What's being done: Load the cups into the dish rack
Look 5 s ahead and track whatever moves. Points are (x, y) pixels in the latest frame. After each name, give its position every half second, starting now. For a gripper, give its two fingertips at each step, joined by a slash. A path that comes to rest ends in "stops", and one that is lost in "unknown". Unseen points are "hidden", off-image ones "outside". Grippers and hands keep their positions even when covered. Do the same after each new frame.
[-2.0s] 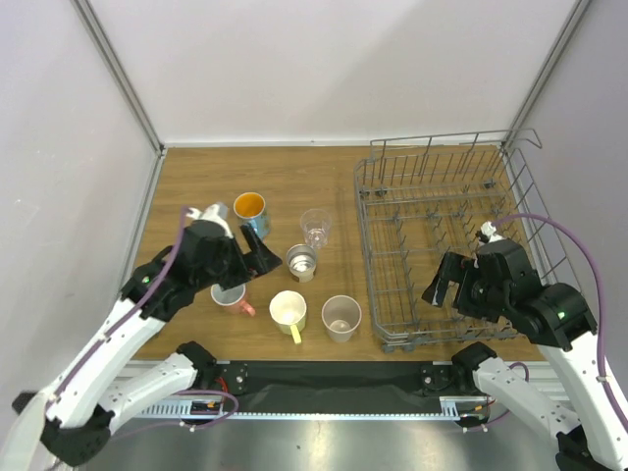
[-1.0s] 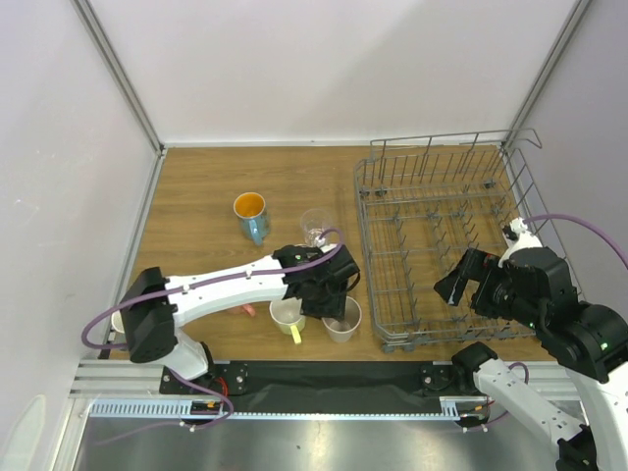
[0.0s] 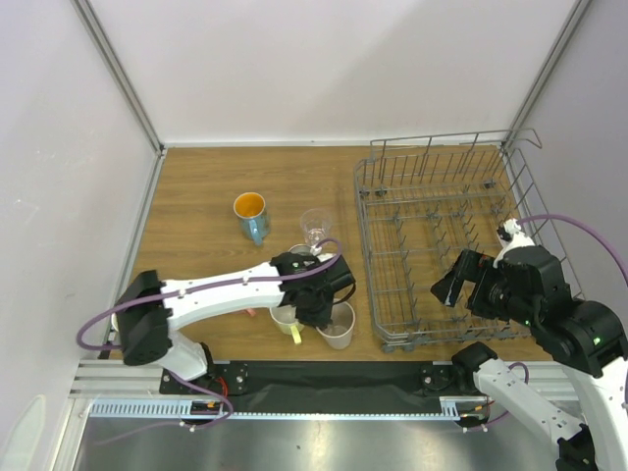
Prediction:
tall beige cup: (337, 325) (313, 308) (309, 261) (332, 252) (351, 250) (363, 251) (372, 254) (389, 235) (431, 191) (501, 188) (511, 188)
robot's left gripper: (319, 327)/(322, 327) (295, 314)/(299, 314) (300, 263)/(302, 263) (317, 247)/(319, 247) (337, 244)/(338, 246) (349, 240)/(351, 243) (359, 240)/(361, 242) (320, 231)/(346, 245) (254, 255)/(288, 253) (274, 263)/(310, 274) (271, 254)/(305, 267)
robot's right gripper: (433, 287)/(468, 297) (425, 289)/(460, 298) (395, 276)/(419, 285) (385, 235)/(386, 250) (386, 216)/(379, 241) (380, 218)/(374, 244) (376, 229)/(371, 248) (375, 233)/(375, 250) (434, 171)/(453, 189) (506, 168)/(532, 185) (516, 168)/(542, 182)

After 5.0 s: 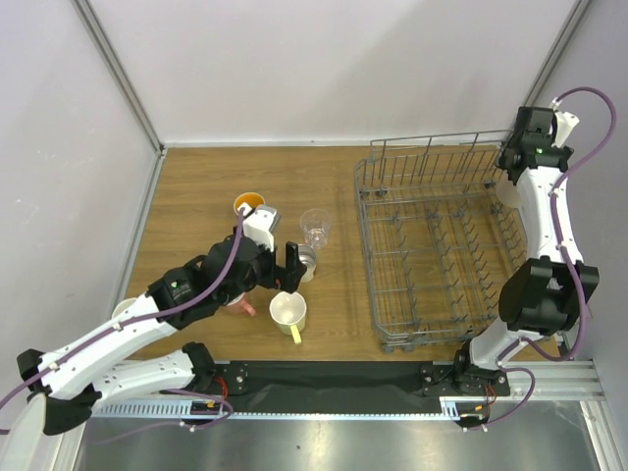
tall beige cup: (511, 187) (505, 197) (500, 210) (498, 209) (498, 209) hidden hidden (498, 209) stops
small cream and steel cup: (301, 263) (301, 263) (301, 263) (301, 263) (301, 263) (301, 263) (301, 263) (301, 263) (301, 263) (296, 264) (302, 243)
robot's left gripper: (271, 255)/(305, 267) (271, 248)/(305, 262) (270, 240)/(304, 255) (272, 237)/(307, 252) (277, 240)/(312, 251) (272, 268)/(306, 267) (295, 264)/(321, 264) (302, 250)/(323, 254) (302, 256)/(318, 259) (306, 267)/(310, 267) (309, 244)/(309, 244)
robot's right gripper: (516, 167)/(542, 181) (508, 176)/(532, 189) (499, 194)/(522, 207) (496, 196)/(524, 213) (499, 188)/(529, 207) (436, 168)/(472, 184) (417, 222)/(452, 230) (439, 264)/(476, 271) (436, 265)/(473, 273) (437, 267)/(473, 276) (420, 269)/(452, 278)

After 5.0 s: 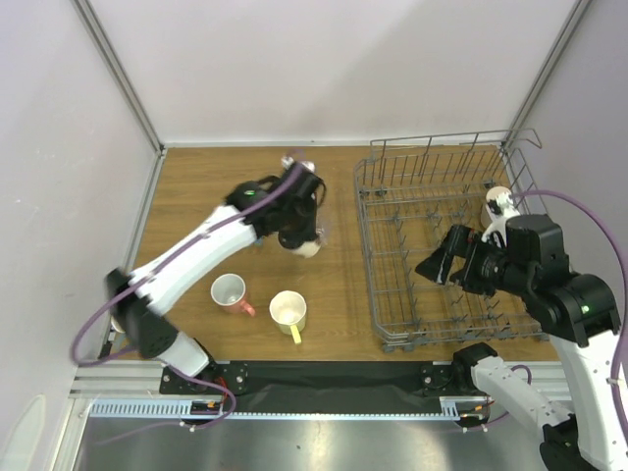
small cream and steel cup: (302, 241) (325, 231) (332, 211) (329, 207) (331, 207) (340, 196) (401, 183) (419, 184) stops
robot's left gripper: (311, 238)/(311, 238) (324, 219)/(324, 219) (322, 201)/(322, 201) (320, 201)/(320, 201) (322, 199)/(322, 199) (301, 225)/(290, 203) (260, 249)/(282, 236) (251, 249)/(283, 246) stops
robot's right gripper: (417, 267)/(449, 275) (381, 215)/(394, 229) (339, 214)/(352, 227) (337, 193)/(350, 205) (333, 187)/(345, 196) (344, 177)/(361, 184) (400, 165)/(426, 169) (411, 173)/(437, 174) stops

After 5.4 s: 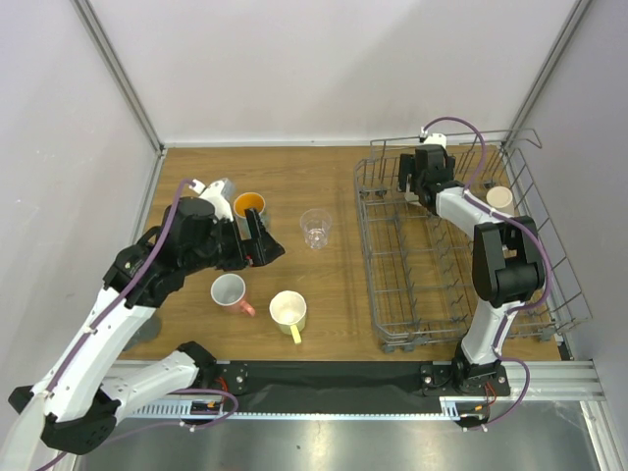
pink mug: (232, 294) (232, 294) (232, 294) (232, 294) (231, 294) (226, 292) (247, 265) (300, 244) (364, 232) stops
robot's left gripper: (251, 254)/(282, 250) (252, 264)/(282, 258) (254, 262)/(282, 253) (235, 281)/(260, 268) (227, 286)/(249, 273) (238, 287)/(242, 284) (234, 255)/(236, 253) (305, 242)/(306, 241) (363, 224)/(364, 223) (370, 222)/(370, 222) (362, 224)/(362, 223)
robot's right gripper: (409, 181)/(439, 183) (415, 170)/(448, 176) (402, 201)/(437, 206) (396, 244)/(427, 247) (407, 266)/(438, 269) (414, 270)/(447, 274) (403, 265)/(433, 269) (368, 267)/(383, 269) (368, 275)/(373, 270) (368, 278)/(372, 272) (357, 259)/(360, 256)

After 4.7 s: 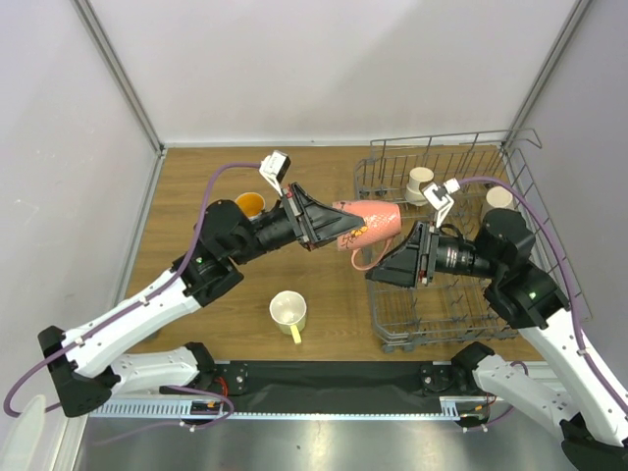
pink mug: (368, 230) (364, 228) (369, 213) (405, 203) (406, 206) (401, 212) (397, 220) stops
robot's left gripper: (364, 220)/(364, 220) (360, 220)/(359, 219) (300, 238)/(306, 218) (250, 282)/(268, 257) (249, 286)/(268, 262) (255, 289)/(276, 268) (258, 295)/(280, 274) (260, 300)/(281, 280) (275, 302)/(294, 285) (291, 311)/(314, 299) (287, 312)/(312, 302)
robot's right gripper: (364, 272)/(368, 267) (357, 250)/(359, 248) (375, 226)/(378, 226) (410, 217)/(414, 217) (409, 220)/(413, 219) (403, 221)/(407, 221) (399, 229)/(403, 229) (381, 228)/(407, 229) (385, 217)/(419, 221) (413, 221)/(451, 226) (431, 247)/(469, 252)

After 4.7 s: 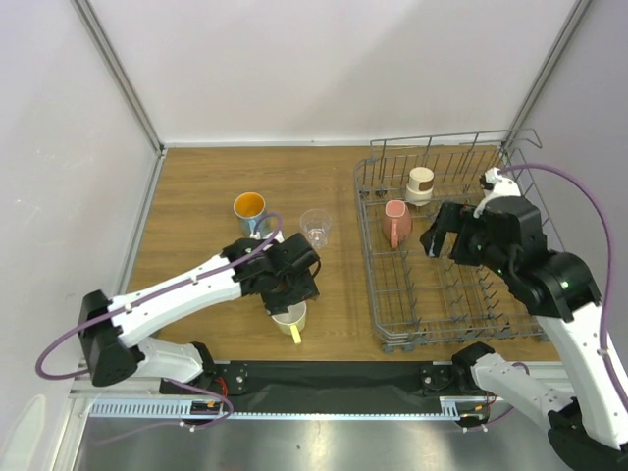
yellow mug: (289, 314) (289, 314) (289, 301) (305, 264) (319, 252) (331, 240) (338, 233) (339, 234) (344, 246) (408, 217) (451, 195)
robot's left gripper: (287, 309)/(313, 298) (293, 312)/(309, 306) (304, 292)/(304, 292) (304, 253)/(304, 253) (312, 246)/(312, 246) (320, 235)/(320, 235) (325, 229)/(325, 229) (327, 232)/(327, 232) (320, 258)/(314, 240) (284, 287)/(292, 263) (268, 265)/(294, 251)
robot's right gripper: (423, 236)/(460, 242) (434, 252)/(473, 257) (415, 251)/(451, 254) (355, 270)/(372, 269) (335, 285)/(342, 278) (327, 272)/(334, 268) (329, 265)/(333, 264) (332, 267)/(333, 267) (335, 279)/(337, 279) (404, 231)/(408, 233) (442, 219)/(447, 221)

